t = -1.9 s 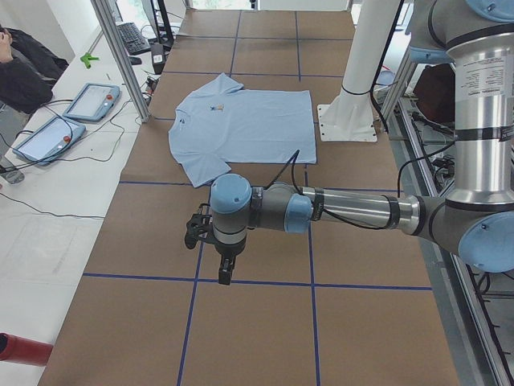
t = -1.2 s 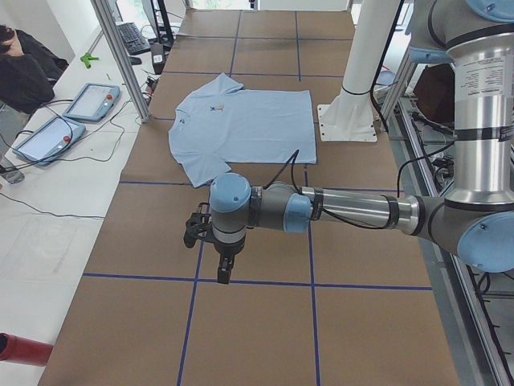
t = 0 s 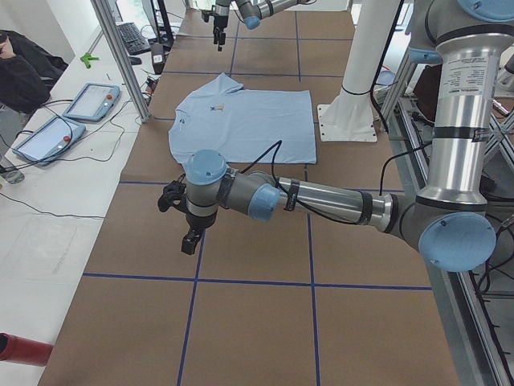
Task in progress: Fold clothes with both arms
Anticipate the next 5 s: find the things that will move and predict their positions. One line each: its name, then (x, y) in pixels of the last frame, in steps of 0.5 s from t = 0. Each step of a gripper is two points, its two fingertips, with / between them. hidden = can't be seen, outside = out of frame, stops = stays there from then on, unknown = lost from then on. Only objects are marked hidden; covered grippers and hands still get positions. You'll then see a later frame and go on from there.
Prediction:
robot's left gripper: (191, 251)/(205, 227) (189, 257)/(204, 233) (189, 259)/(204, 234) (190, 259)/(204, 235) (189, 259)/(204, 235) (189, 259)/(204, 235) (189, 260)/(204, 236) (187, 260)/(201, 236) (186, 260)/(201, 236) (183, 243)/(195, 219) (197, 205)/(201, 183)
robot's right gripper: (220, 53)/(216, 47) (222, 72)/(220, 65) (224, 78)/(221, 71) (223, 79)/(221, 74) (222, 77)/(222, 77) (220, 78)/(220, 78) (224, 88)/(224, 87) (208, 103)/(208, 103) (202, 104)/(202, 102) (206, 106)/(206, 97) (220, 91)/(221, 81)

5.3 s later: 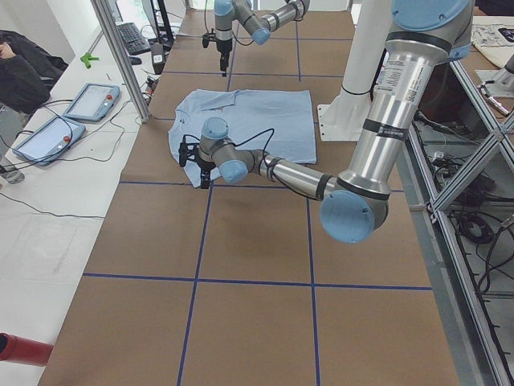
robot's left gripper: (203, 187)/(203, 168) (197, 187)/(197, 170) (197, 192)/(197, 175) (197, 190)/(197, 177) (197, 185)/(197, 181) (197, 174)/(197, 174) (208, 146)/(208, 145) (199, 138)/(199, 138) (198, 138)/(197, 132) (201, 137)/(199, 121) (210, 144)/(210, 128)
robot's right gripper: (225, 77)/(227, 68) (230, 72)/(232, 63) (230, 73)/(232, 63) (230, 73)/(232, 64) (230, 73)/(232, 64) (231, 73)/(233, 64) (232, 74)/(234, 65) (233, 75)/(235, 66) (233, 76)/(235, 67) stops

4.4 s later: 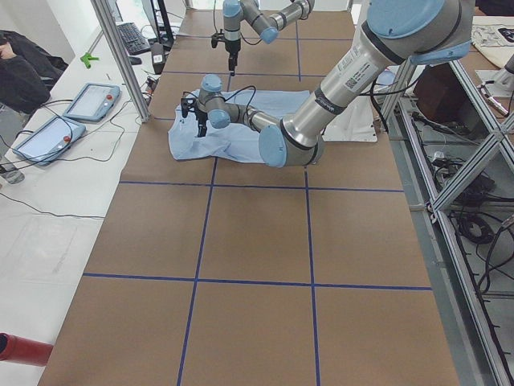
robot's left gripper: (199, 136)/(198, 121) (207, 142)/(207, 126) (224, 153)/(225, 136) (237, 159)/(239, 142) (239, 160)/(241, 143) (240, 160)/(242, 142) (240, 160)/(242, 143) (240, 161)/(242, 143) (246, 164)/(245, 146) (286, 162)/(279, 146) (314, 164)/(306, 149)
robot's right gripper: (233, 76)/(236, 67) (235, 76)/(237, 67) (252, 81)/(255, 73) (284, 89)/(285, 81) (300, 94)/(302, 85) (302, 96)/(303, 87) (302, 96)/(303, 90) (303, 93)/(303, 93) stops

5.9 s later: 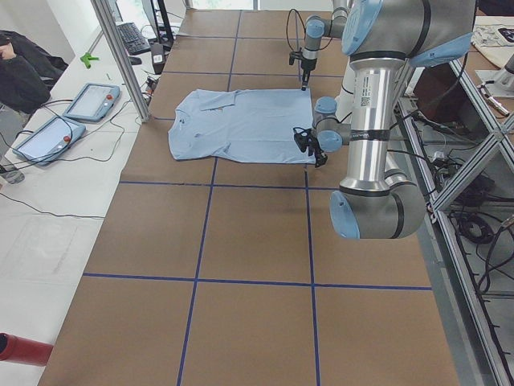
light blue t-shirt: (243, 126) (244, 125) (245, 124) (250, 122) (257, 120) (263, 120) (260, 119) (255, 119) (249, 120) (243, 121) (242, 121)
robot's left gripper: (316, 167)/(310, 155) (314, 164)/(312, 160) (313, 157)/(313, 157) (322, 144)/(322, 143) (341, 129)/(341, 128) (333, 123)/(333, 123) (312, 130)/(312, 130) (289, 128)/(289, 127) (256, 130)/(256, 130) (232, 141)/(232, 140) (224, 150)/(224, 150)
robot's right gripper: (303, 91)/(303, 91) (304, 91)/(304, 91) (304, 89)/(304, 88) (310, 76)/(310, 76) (324, 62)/(324, 61) (313, 66)/(313, 66) (289, 65)/(289, 65) (272, 65)/(272, 65) (251, 64)/(251, 64) (229, 68)/(229, 68) (221, 72)/(221, 72)

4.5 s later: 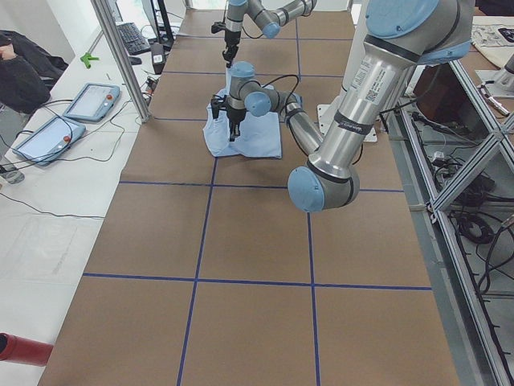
robot's left gripper: (232, 141)/(232, 141) (224, 150)/(224, 150) (221, 146)/(221, 146) (218, 145)/(218, 145) (217, 146)/(217, 141) (218, 147)/(216, 133) (219, 145)/(216, 130) (220, 142)/(216, 127) stops
robot's right gripper: (229, 68)/(229, 68) (221, 72)/(221, 72) (222, 76)/(222, 76) (223, 79)/(223, 79) (222, 81)/(224, 79) (222, 82)/(229, 76) (249, 85)/(254, 78) (263, 90)/(267, 82) (266, 92)/(269, 84) (267, 92)/(269, 86) (270, 88)/(270, 88)

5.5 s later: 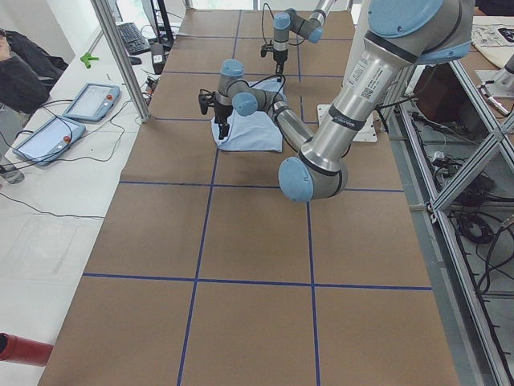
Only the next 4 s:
light blue t-shirt: (249, 117) (273, 108) (276, 107) (276, 107) (276, 107) (276, 107) (276, 107) (273, 108) (268, 111)
robot's left gripper: (220, 139)/(217, 125) (223, 139)/(219, 124) (233, 135)/(229, 120) (269, 139)/(260, 126) (287, 144)/(277, 133) (287, 147)/(278, 137) (285, 146)/(280, 141) (282, 142)/(281, 142) (258, 142)/(258, 142)
robot's right gripper: (285, 81)/(286, 81) (320, 82)/(321, 81) (319, 83)/(321, 77) (292, 76)/(296, 70) (282, 72)/(287, 67) (281, 72)/(286, 68) stops

